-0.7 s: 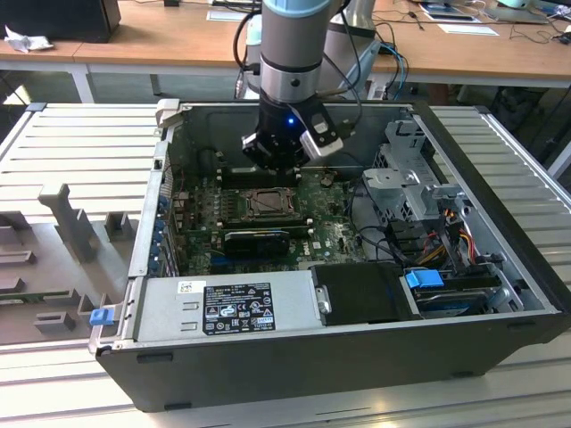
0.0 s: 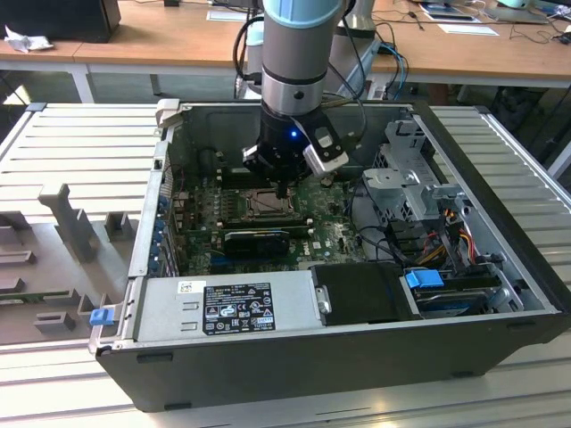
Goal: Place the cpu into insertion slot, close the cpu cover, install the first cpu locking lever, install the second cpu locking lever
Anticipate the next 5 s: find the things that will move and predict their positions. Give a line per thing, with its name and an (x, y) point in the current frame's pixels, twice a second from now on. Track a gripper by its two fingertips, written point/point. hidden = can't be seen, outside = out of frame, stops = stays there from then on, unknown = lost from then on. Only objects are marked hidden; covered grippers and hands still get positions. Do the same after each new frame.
gripper: (281, 196)/(281, 196) (282, 203)/(281, 203) (281, 205)/(280, 205) (279, 207)/(278, 207) (276, 207)/(276, 207) (274, 208)/(274, 208) (268, 210)/(268, 210) (265, 215)/(264, 215) (259, 215)/(259, 215) (250, 217)/(250, 217) (247, 218)/(247, 219)

